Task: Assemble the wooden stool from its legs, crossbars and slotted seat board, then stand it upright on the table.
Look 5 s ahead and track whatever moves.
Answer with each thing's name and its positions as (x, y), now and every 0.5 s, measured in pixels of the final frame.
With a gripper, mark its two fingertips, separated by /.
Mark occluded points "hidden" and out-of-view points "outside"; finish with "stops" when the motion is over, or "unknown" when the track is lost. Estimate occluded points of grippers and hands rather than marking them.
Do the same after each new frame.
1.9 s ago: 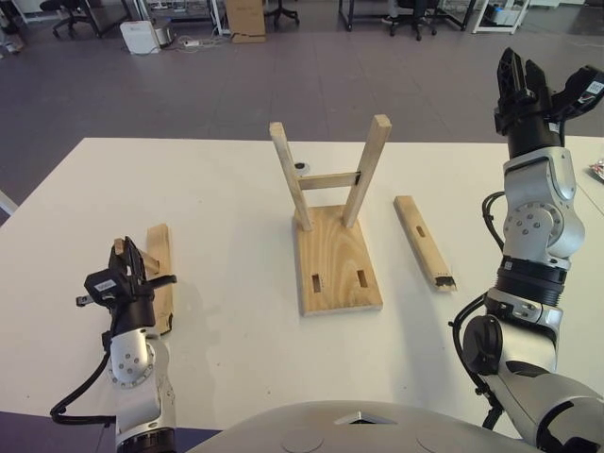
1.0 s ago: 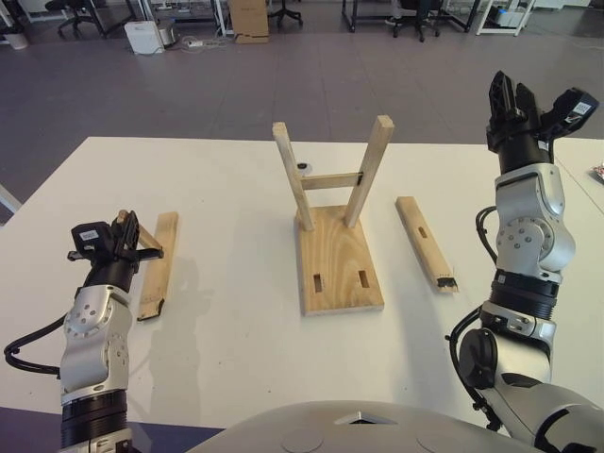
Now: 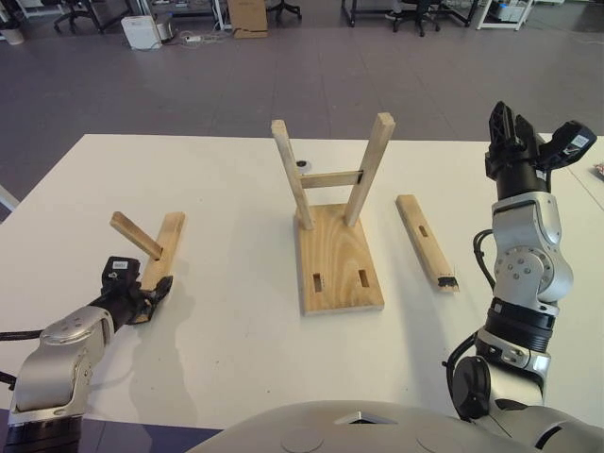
wooden leg with crossbar: (153, 257) (169, 248) (182, 45) (298, 46) (330, 69) (340, 97) (358, 159) (372, 216) (376, 229) (379, 230) (378, 234)
left gripper: (147, 275)/(172, 277) (154, 279)/(175, 283) (162, 108)/(192, 107) (252, 109)/(277, 115) (274, 141)/(295, 151) (266, 179)/(283, 189) (244, 231)/(256, 239) (221, 230)/(239, 232) stops
right gripper: (501, 101)/(519, 114) (500, 101)/(517, 115) (485, 0)/(473, 19) (420, 0)/(383, 26) (417, 0)/(379, 22) (389, 35)/(379, 51) (382, 121)/(383, 113) (389, 203)/(385, 180) (393, 221)/(387, 195) (396, 221)/(388, 195) (395, 227)/(387, 202)

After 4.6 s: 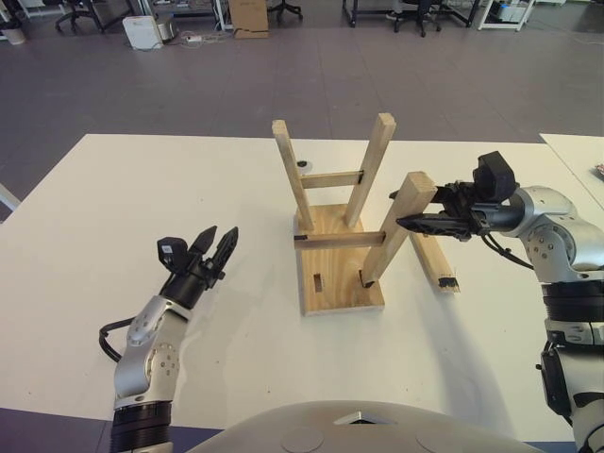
wooden leg with crossbar: (379, 230) (377, 235) (375, 240) (365, 239) stops
wooden leg with slot: (427, 243) (427, 243) (427, 243) (427, 243) (427, 243) (427, 244) (390, 145) (343, 21) (302, 57) (264, 83) (252, 73)
left gripper: (217, 226)/(237, 226) (219, 229)/(239, 230) (220, 232)/(240, 233) (224, 235)/(243, 234) (221, 248)/(241, 245) (222, 254)/(241, 247) (201, 142)/(229, 137) (175, 0)/(212, 0) (213, 4)/(243, 1) (233, 24)/(266, 8) (189, 13)/(216, 5)
right gripper: (396, 221)/(389, 195) (395, 229)/(387, 204) (393, 236)/(385, 212) (371, 289)/(373, 268) (401, 237)/(423, 218) (421, 258)/(445, 252) (395, 179)/(411, 172) (359, 70)/(363, 59) (348, 140)/(355, 111) (346, 176)/(349, 142) (348, 141)/(345, 113)

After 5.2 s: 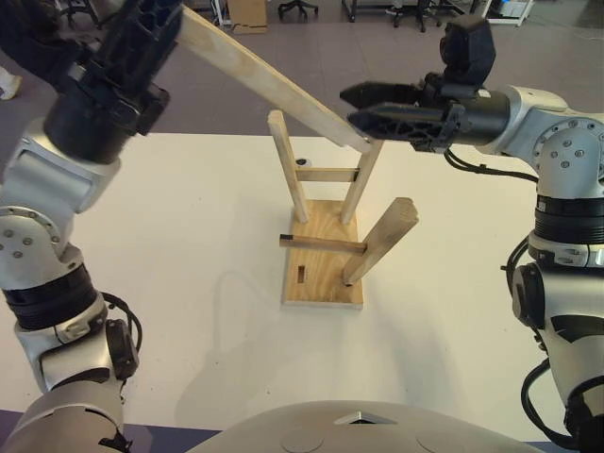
slotted wooden seat with two legs: (327, 225) (327, 225) (327, 225) (327, 225) (326, 224) (326, 223) (320, 225) (306, 229) (301, 236) (301, 230) (299, 201)
wooden leg with crossbar: (362, 240) (362, 240) (362, 240) (362, 240) (365, 237) (369, 234) (368, 234) (359, 239) (358, 248) (357, 240) (341, 204)
wooden leg with slot: (242, 66) (202, 169) (215, 223) (249, 232) (265, 232) (274, 233) (274, 239) (260, 252) (257, 265) (260, 256) (253, 213)
left gripper: (164, 5)/(188, 0) (179, 129)/(189, 142) (220, 193)/(221, 215) (260, 203)/(258, 227) (277, 203)/(276, 227) (287, 204)/(289, 227) (292, 219)/(299, 242) (291, 256)/(305, 279) (267, 294)/(283, 331) (271, 284)/(292, 323) (267, 251)/(291, 283)
right gripper: (346, 118)/(340, 94) (409, 159)/(417, 146) (403, 234)/(414, 223) (379, 274)/(388, 260) (374, 275)/(383, 261) (370, 276)/(379, 262) (365, 278)/(373, 263) (357, 280)/(366, 263) (368, 305)/(374, 283) (349, 305)/(358, 280) (368, 184)/(396, 165)

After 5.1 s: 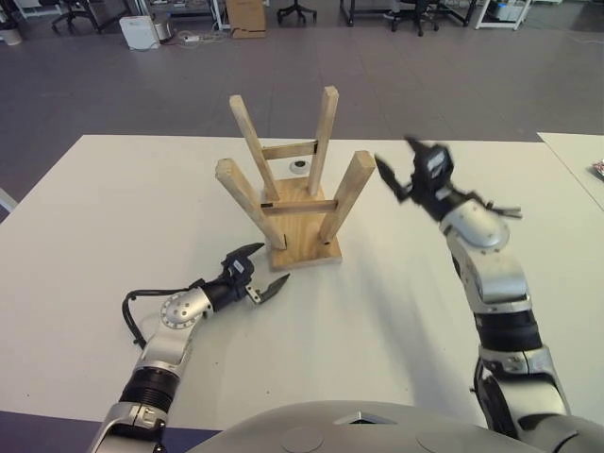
slotted wooden seat with two legs: (298, 194) (314, 187) (315, 188) (315, 188) (315, 188) (315, 193) (315, 199) (314, 197) (317, 199) (319, 200) (322, 199)
wooden leg with crossbar: (337, 196) (361, 185) (362, 186) (362, 186) (362, 186) (362, 193) (361, 202) (361, 202) (363, 203) (365, 204) (369, 204)
wooden leg with slot: (251, 203) (282, 197) (285, 199) (285, 199) (285, 199) (281, 203) (277, 209) (273, 208) (276, 208) (279, 208) (282, 208)
left gripper: (265, 243)/(290, 274) (291, 225)/(322, 252) (292, 225)/(323, 252) (286, 228)/(315, 257) (278, 232)/(303, 262) (271, 230)/(296, 259) (263, 226)/(289, 254) (144, 180)/(192, 172) (216, 135)/(259, 127) (261, 108)/(301, 101) (266, 107)/(308, 105)
right gripper: (375, 155)/(407, 137) (309, 101)/(346, 65) (301, 170)/(323, 141) (340, 190)/(359, 165) (390, 198)/(410, 176) (382, 221)/(397, 199) (359, 247)/(369, 224) (400, 177)/(423, 154) (365, 125)/(390, 111) (347, 94)/(373, 88) (352, 96)/(377, 92)

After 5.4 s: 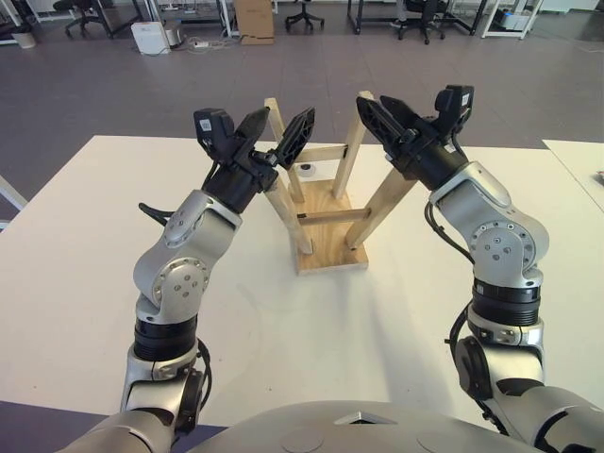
slotted wooden seat with two legs: (324, 198) (327, 197) (331, 196) (335, 194) (324, 193) (314, 192) (297, 200) (285, 218) (287, 230) (292, 238) (298, 245)
wooden leg with crossbar: (371, 204) (385, 195) (400, 186) (414, 177) (404, 168) (395, 158) (363, 150) (339, 154) (344, 165) (359, 178) (373, 191)
wooden leg with slot: (285, 208) (314, 209) (343, 210) (372, 211) (368, 206) (365, 200) (370, 193) (370, 196) (374, 212) (383, 229) (392, 247)
left gripper: (269, 107)/(313, 108) (236, 96)/(278, 92) (203, 86)/(243, 77) (170, 76)/(209, 62) (184, 111)/(223, 106) (198, 146)/(238, 149) (224, 171)/(257, 192) (213, 222)/(246, 243) (209, 256)/(238, 269) (230, 265)/(246, 274) (251, 274)/(255, 279)
right gripper: (357, 97)/(380, 96) (376, 99)/(402, 90) (395, 102)/(423, 84) (414, 104)/(444, 77) (403, 149)/(430, 127) (391, 193)/(415, 177) (373, 209)/(396, 192) (362, 220)/(381, 201) (366, 240)/(379, 225) (376, 260)/(383, 251) (385, 280)/(387, 277)

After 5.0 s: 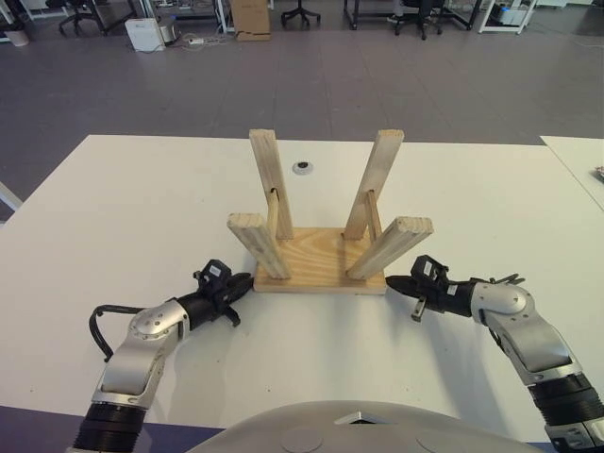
slotted wooden seat with two legs: (298, 245) (308, 247) (317, 249) (327, 251) (308, 268) (304, 254) (305, 233) (298, 164) (290, 83) (275, 119) (266, 141)
wooden leg with crossbar: (373, 191) (368, 206) (363, 221) (359, 236) (361, 254) (361, 243) (360, 224) (354, 184) (347, 140) (334, 168) (327, 185)
wooden leg with slot: (392, 247) (386, 226) (380, 204) (375, 183) (369, 208) (364, 195) (360, 173) (355, 137) (351, 98) (332, 123) (321, 138)
left gripper: (251, 274)/(255, 279) (253, 273)/(257, 279) (254, 272)/(259, 278) (256, 271)/(261, 277) (235, 290)/(245, 314) (239, 279)/(249, 302) (249, 260)/(259, 278) (239, 173)/(247, 173) (224, 68)/(229, 49) (198, 76)/(214, 50) (182, 80)/(205, 50)
right gripper: (385, 280)/(387, 277) (398, 271)/(400, 265) (411, 262)/(413, 253) (425, 253)/(427, 241) (407, 307)/(409, 281) (394, 296)/(398, 273) (381, 269)/(388, 252) (382, 186)/(389, 188) (386, 90)/(393, 112) (409, 74)/(414, 106) (423, 64)/(427, 102)

